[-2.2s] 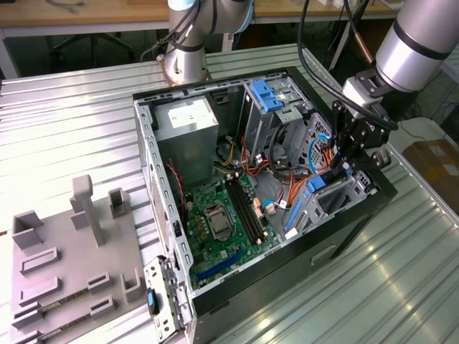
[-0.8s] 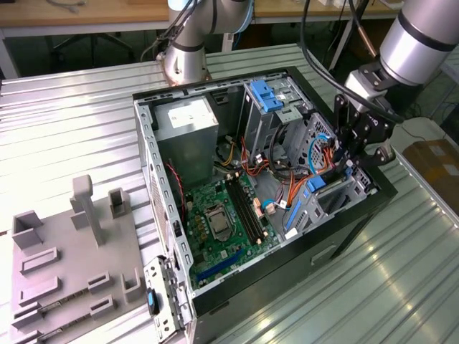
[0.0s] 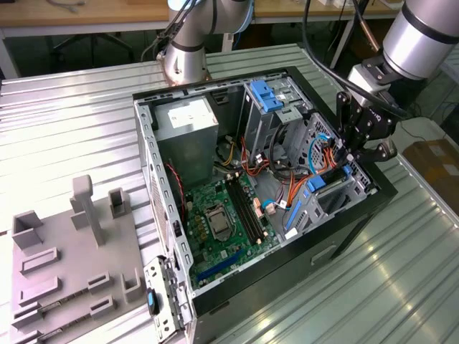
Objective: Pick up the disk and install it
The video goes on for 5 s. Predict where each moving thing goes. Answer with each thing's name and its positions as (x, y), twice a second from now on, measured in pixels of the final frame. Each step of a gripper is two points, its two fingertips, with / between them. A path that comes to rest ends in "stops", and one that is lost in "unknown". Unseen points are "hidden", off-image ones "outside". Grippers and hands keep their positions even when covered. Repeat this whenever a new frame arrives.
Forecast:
gripper: (325, 147)/(328, 149) (326, 148)/(327, 148) (326, 148)/(327, 148) (326, 148)/(327, 148) (326, 142)/(327, 143) (328, 140)/(328, 140) (332, 131)/(332, 131) (332, 126)/(332, 126) (329, 127)/(329, 127) stops

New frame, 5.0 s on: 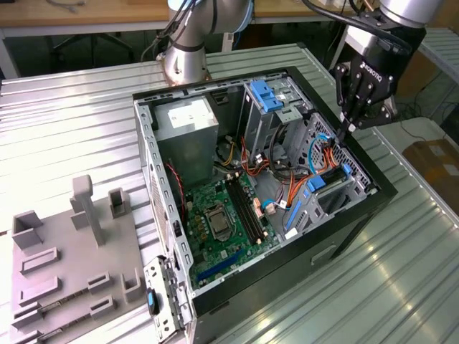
gripper: (327, 127)/(328, 127) (321, 122)/(331, 130) (315, 122)/(326, 131) (313, 124)/(324, 133) (316, 126)/(327, 135) (316, 126)/(327, 134) (312, 123)/(323, 131) (314, 124)/(326, 132) (314, 125)/(326, 133) (314, 125)/(326, 133) (309, 121)/(332, 136)

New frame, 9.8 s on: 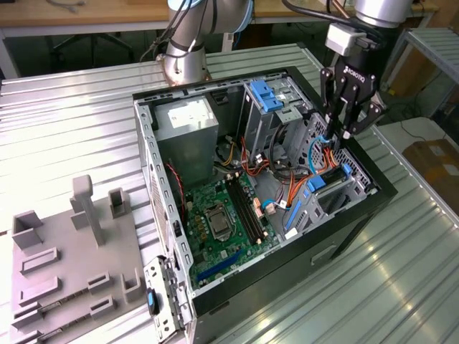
gripper: (313, 129)/(324, 136) (314, 130)/(322, 135) (317, 132)/(319, 134) (317, 133)/(320, 135) (312, 133)/(315, 135) (319, 141)/(322, 143) (318, 148)/(321, 150) (319, 151)/(322, 154) stops

